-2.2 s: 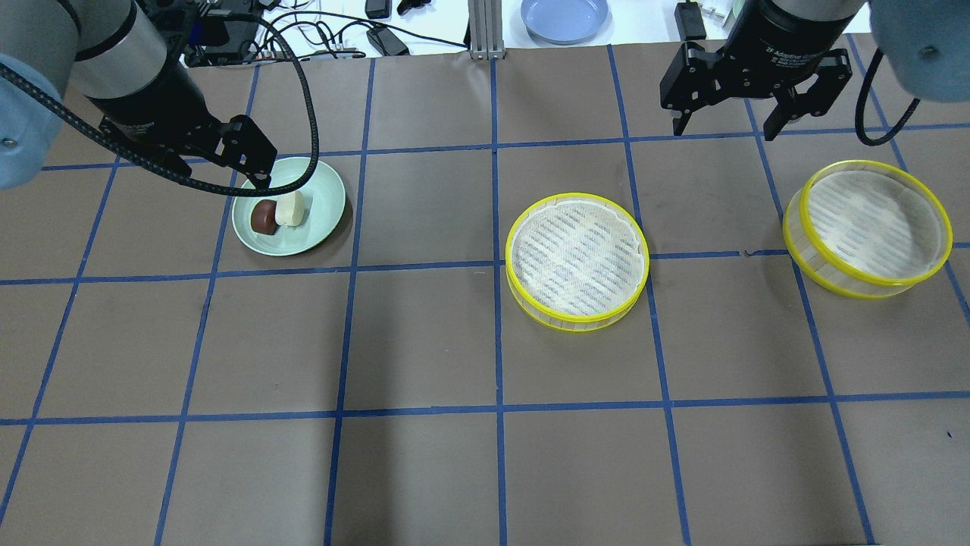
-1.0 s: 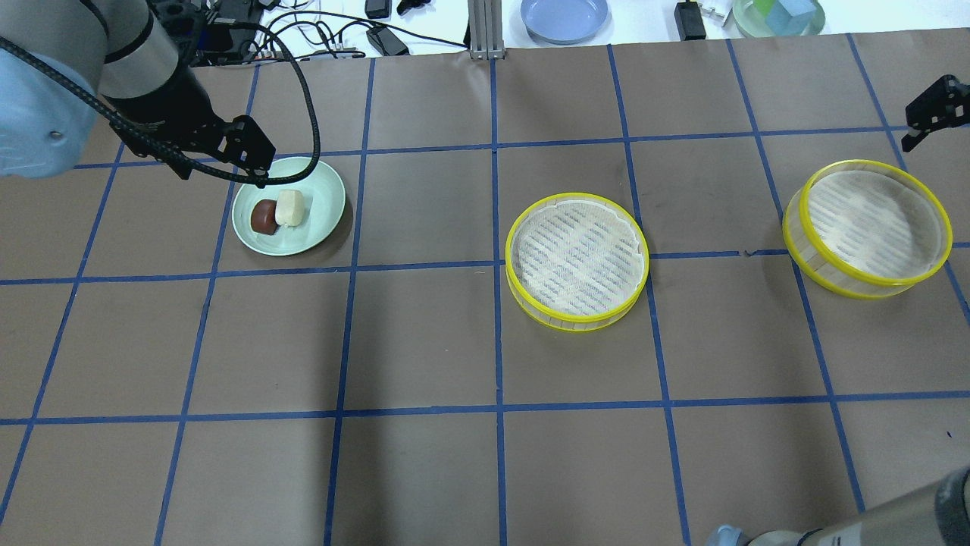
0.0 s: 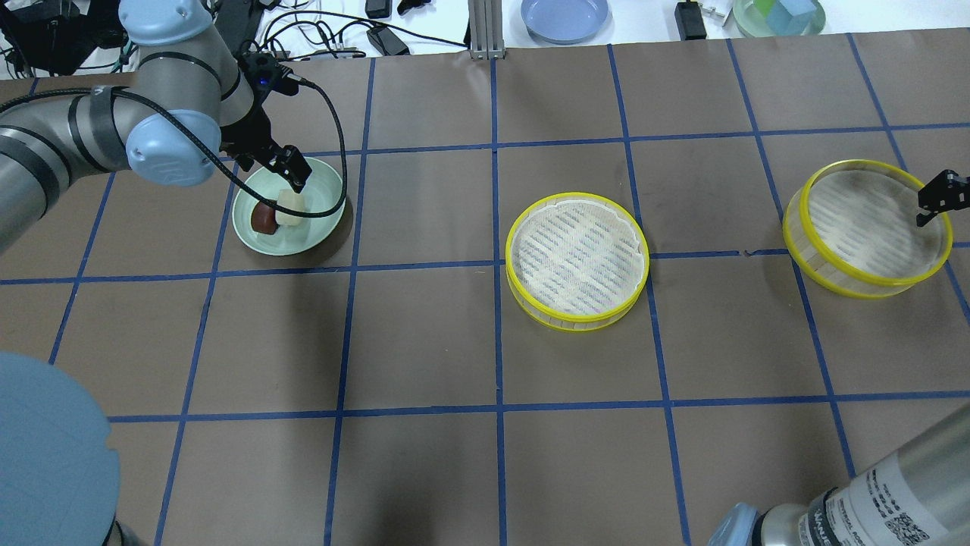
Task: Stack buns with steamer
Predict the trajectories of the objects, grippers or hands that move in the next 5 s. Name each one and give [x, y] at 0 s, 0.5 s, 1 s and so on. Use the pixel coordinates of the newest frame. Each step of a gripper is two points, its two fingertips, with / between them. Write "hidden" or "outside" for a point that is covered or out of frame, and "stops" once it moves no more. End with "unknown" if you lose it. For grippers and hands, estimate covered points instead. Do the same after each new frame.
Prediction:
white bun: [289, 209] [290, 209] [291, 206] [287, 201] [311, 188] [391, 174] [490, 205] [529, 232] [532, 243] [532, 248] [529, 255]
yellow-rimmed steamer basket: [867, 229] [868, 230] [872, 233] [881, 218] [887, 206] [886, 202] [878, 195] [856, 189] [828, 184] [790, 184] [723, 192]
robot's left gripper: [252, 170]/[300, 188] [264, 182]/[305, 198] [279, 185]/[315, 198] [288, 196]/[303, 202] [305, 174]/[309, 175] [392, 157]/[395, 156] [498, 195]/[502, 193] [530, 236]/[534, 234] [530, 250]/[543, 244] [506, 247]/[556, 225] [434, 201]/[487, 184]
robot's right gripper: [920, 222]/outside [923, 233]/[957, 236] [937, 234]/[942, 234] [952, 220]/[957, 220] [963, 207]/[968, 207] [965, 204]/outside [949, 200]/[955, 200] [928, 197]/[933, 198] [896, 196]/[902, 197] [874, 200]/[879, 201] [805, 212]/[811, 213]

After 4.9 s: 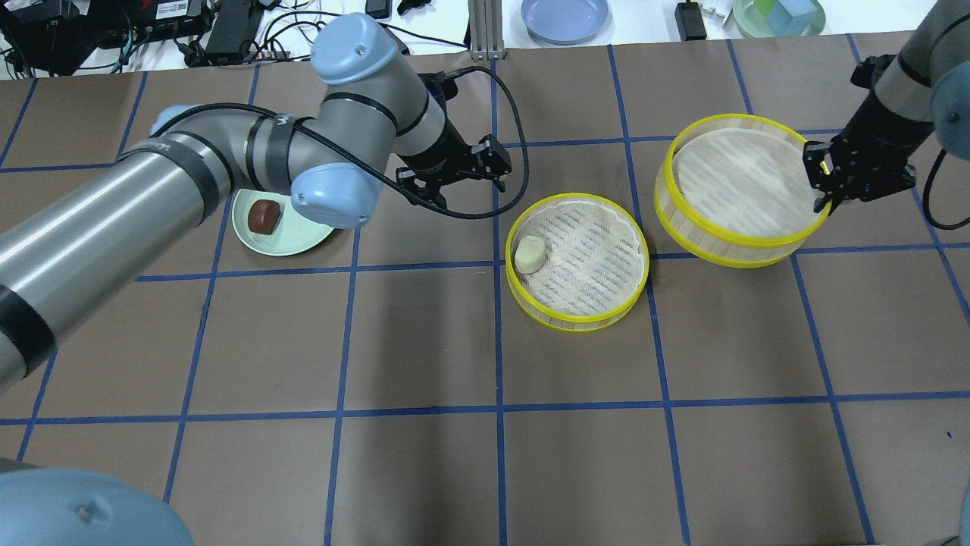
brown bun: [264, 217] [264, 217] [264, 217] [264, 217] [263, 217] [262, 218] [265, 213] [289, 198] [319, 179] [366, 170] [450, 183]
yellow-rimmed steamer basket: [743, 190] [641, 201] [601, 205] [588, 222] [579, 234] [580, 236] [582, 243] stops
robot's left gripper: [452, 209]/[505, 191] [341, 179]/[397, 174] [267, 179]/[321, 186] [233, 195]/[281, 207] [234, 204]/[278, 217] [245, 213]/[284, 224] [259, 219]/[271, 222] [255, 205]/[260, 206] [281, 182]/[285, 182] [368, 169]/[373, 168] [473, 195]/[478, 193]
robot's right gripper: [820, 208]/[825, 210] [708, 220]/[713, 222] [654, 227]/[659, 228] [648, 243]/[653, 244] [649, 247]/[654, 248] [650, 249]/[655, 251] [652, 259]/[658, 259] [652, 257]/[668, 259] [641, 224]/[693, 232] [700, 127]/[776, 141] [726, 105]/[819, 118]

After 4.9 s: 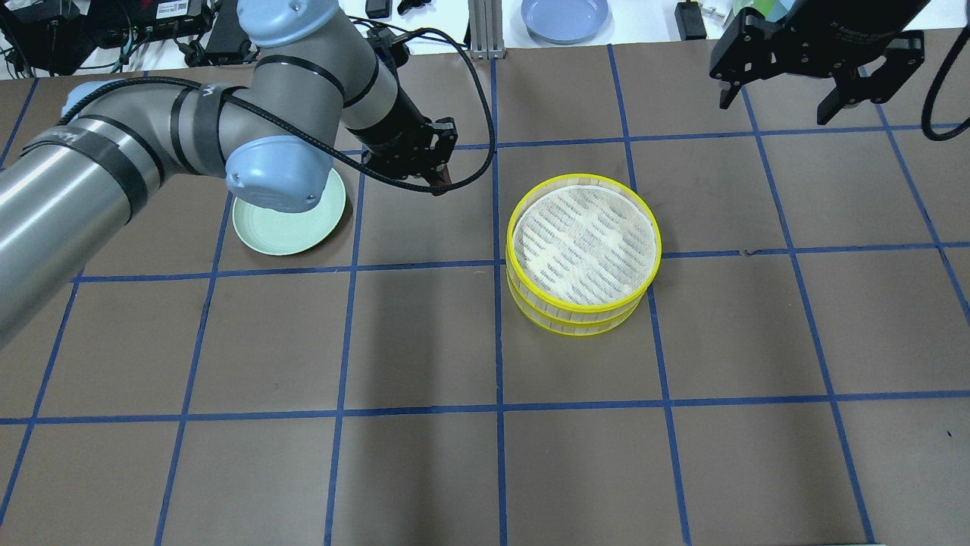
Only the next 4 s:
brown bun: [438, 177] [505, 206] [552, 227] [555, 256] stops
robot's left gripper: [455, 188]/[460, 186] [527, 224]/[532, 221] [535, 239]/[559, 226] [516, 242]/[571, 213] [481, 210]/[538, 184] [376, 163]/[439, 153] [254, 151]/[323, 150] [184, 162]/[259, 168] [175, 174]/[251, 180]
robot's right gripper: [725, 104]/[816, 118] [733, 115]/[828, 123] [727, 118]/[822, 126] [710, 118]/[800, 129] [695, 119]/[783, 132] stops

